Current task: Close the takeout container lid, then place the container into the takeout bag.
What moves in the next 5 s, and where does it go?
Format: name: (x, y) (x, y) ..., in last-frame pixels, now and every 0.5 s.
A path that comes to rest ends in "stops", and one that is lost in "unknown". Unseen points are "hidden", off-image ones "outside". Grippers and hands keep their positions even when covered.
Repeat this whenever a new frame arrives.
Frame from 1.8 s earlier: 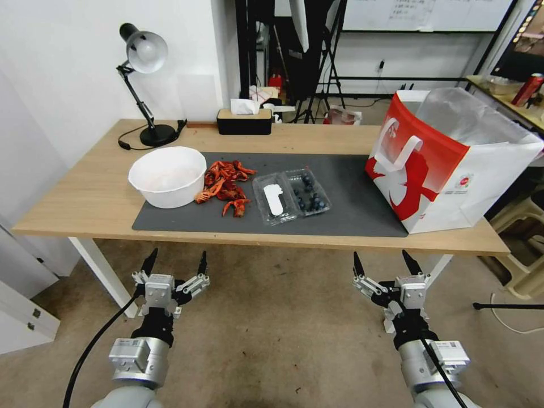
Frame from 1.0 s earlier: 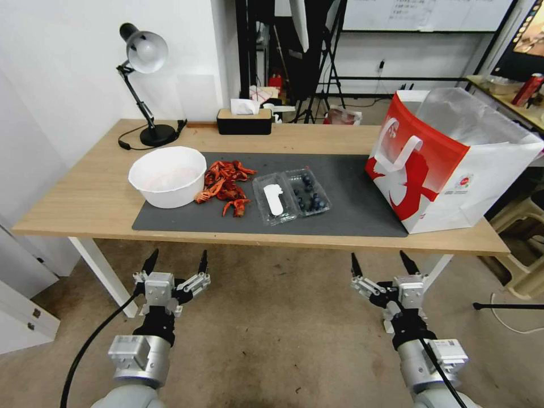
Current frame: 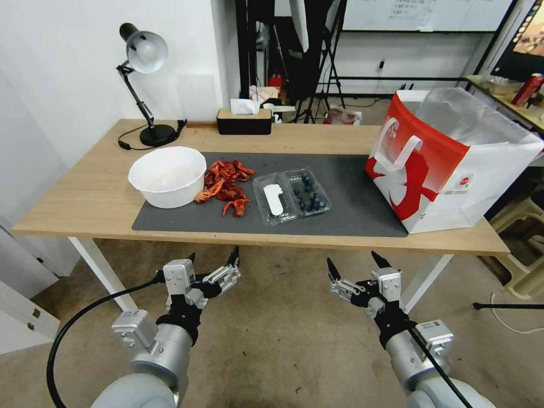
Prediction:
robot's left gripper: (213, 257) (205, 252) stops
robot's right gripper: (354, 262) (357, 234) (350, 208) (338, 198) (341, 195) (342, 196) (343, 197) (346, 201) (347, 204) (346, 206) (345, 208)

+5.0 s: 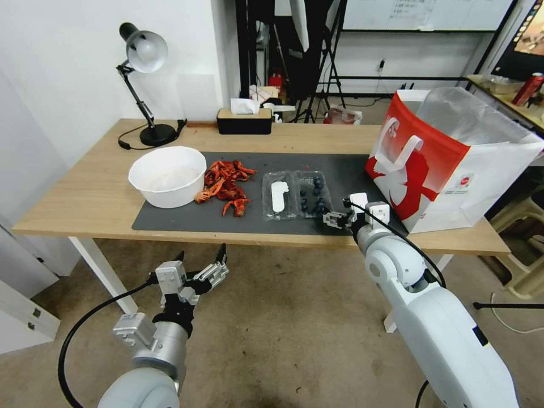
robot's left gripper: (202, 255) (202, 254) (204, 253) (210, 252) (228, 234) (271, 213) (293, 206) (299, 211) stops
robot's right gripper: (345, 208) (348, 199) (368, 192) (374, 225) (370, 240) (378, 248) stops

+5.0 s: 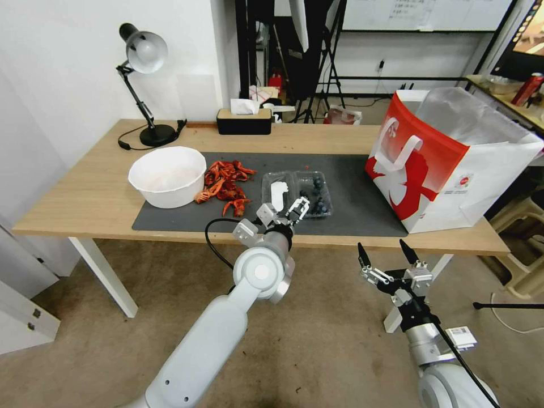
clear clamshell container of blueberries: (297, 195) (297, 195) (297, 195) (297, 194) (297, 192) (299, 191) (302, 189) (305, 188) (309, 188) (311, 187) (313, 186)
robot's left gripper: (296, 212) (293, 211) (294, 210) (293, 209) (294, 206) (292, 202) (298, 199) (298, 190) (303, 186) (312, 188) (321, 189)

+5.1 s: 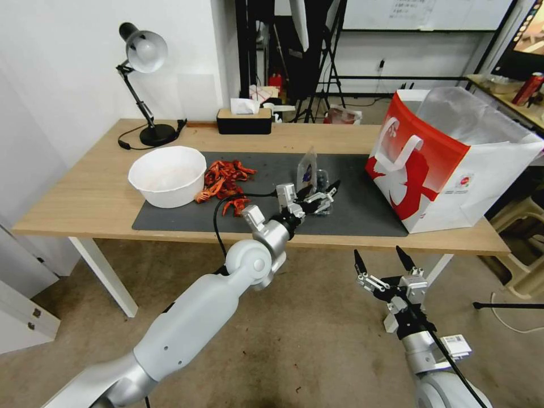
robot's left gripper: (324, 190) (327, 198) (320, 194) (324, 193) (324, 198) (323, 199) (320, 202) (319, 201) stops
robot's right gripper: (379, 256) (380, 256) (379, 256) (379, 255) (377, 253) (381, 238) (385, 209) (366, 189) (344, 186) (332, 188) (325, 190)

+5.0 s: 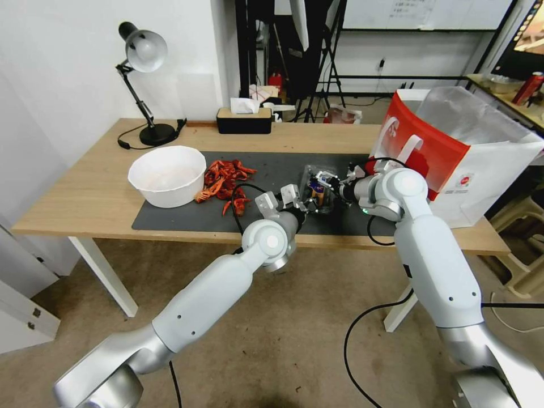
clear clamshell container of blueberries: (318, 190) (318, 189) (318, 189) (319, 189) (320, 189) (327, 185) (334, 181) (342, 142) (386, 87) hidden hidden
robot's left gripper: (316, 201) (316, 200) (313, 197) (294, 196) (258, 210) (222, 230) (214, 242) (210, 249) stops
robot's right gripper: (325, 190) (325, 193) (326, 192) (329, 192) (330, 189) (343, 188) (344, 180) (350, 147) (384, 100) (487, 70) (472, 103)

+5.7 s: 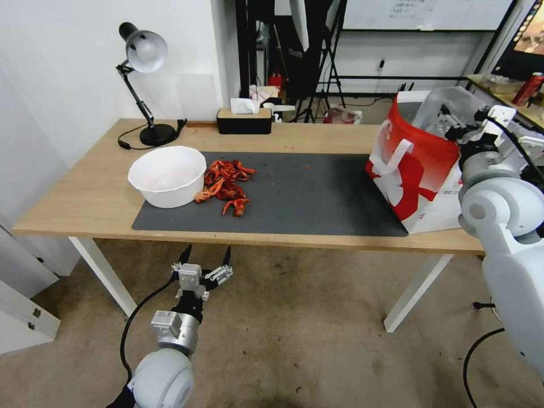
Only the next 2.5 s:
robot's right gripper: (461, 112) (434, 98) (413, 149) (420, 216) (414, 252) (402, 258)

